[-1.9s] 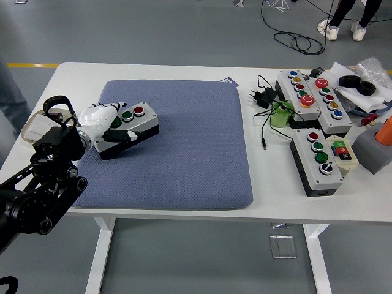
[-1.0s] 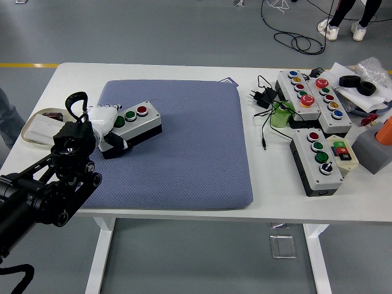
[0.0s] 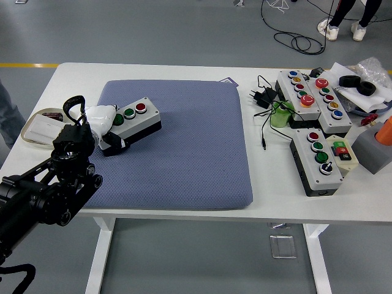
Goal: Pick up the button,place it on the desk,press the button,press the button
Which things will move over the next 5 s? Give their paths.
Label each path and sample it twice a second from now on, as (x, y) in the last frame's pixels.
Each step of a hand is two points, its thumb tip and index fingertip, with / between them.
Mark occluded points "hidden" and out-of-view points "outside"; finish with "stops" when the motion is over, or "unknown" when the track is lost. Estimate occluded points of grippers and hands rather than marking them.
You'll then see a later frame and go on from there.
grey push-button box: (129, 126) (146, 119) (170, 136) (171, 148) (167, 149) (166, 151) (166, 150) stops
white and black robot hand: (127, 146)/(116, 109) (141, 139)/(138, 100) (160, 154)/(170, 116) (160, 164)/(173, 127) (157, 166)/(170, 128) (156, 170)/(172, 129) (161, 166)/(175, 127) (165, 145)/(176, 105) (162, 112)/(176, 83) (159, 114)/(174, 101) (162, 130)/(177, 123)

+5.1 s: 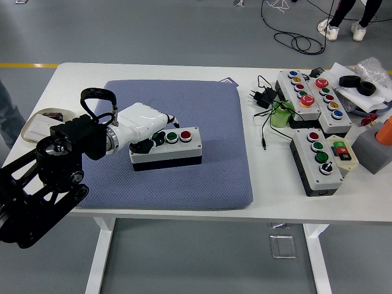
white and black robot hand: (163, 134)/(178, 127) (163, 139)/(176, 133) (162, 140)/(172, 135) (163, 138)/(173, 133) (169, 130)/(183, 122) (173, 136)/(186, 131) (175, 140)/(187, 136) (171, 145)/(186, 138) (168, 141)/(181, 134) (163, 111)/(177, 88) (148, 63)/(143, 38)

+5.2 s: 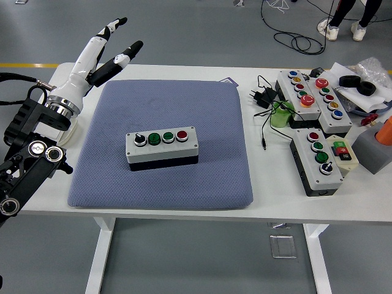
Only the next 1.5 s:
white and black robot hand: (141, 43)/(126, 19) (87, 44)/(92, 48) (64, 49)/(79, 55) (59, 49)/(75, 53)

